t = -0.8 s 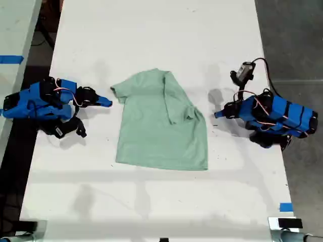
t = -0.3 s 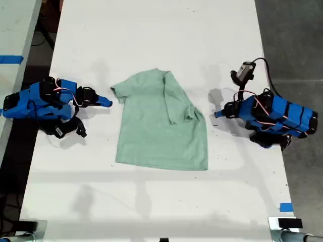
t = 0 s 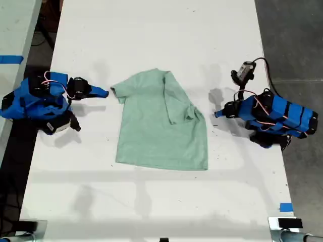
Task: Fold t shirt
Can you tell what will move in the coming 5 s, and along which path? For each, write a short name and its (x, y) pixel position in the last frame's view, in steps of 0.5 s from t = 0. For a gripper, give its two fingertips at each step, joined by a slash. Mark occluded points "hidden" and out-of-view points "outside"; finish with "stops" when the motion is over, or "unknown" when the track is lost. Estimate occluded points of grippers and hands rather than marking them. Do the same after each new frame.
robot's left gripper: (107, 98)/(107, 98) (114, 82)/(121, 82) (112, 84)/(119, 84) (114, 90)/(115, 90) (143, 84)/(143, 84) (151, 121)/(152, 121) (148, 94)/(154, 96) (107, 77)/(107, 77) (109, 100)/(111, 98) (109, 105)/(113, 101) (109, 105)/(113, 101)

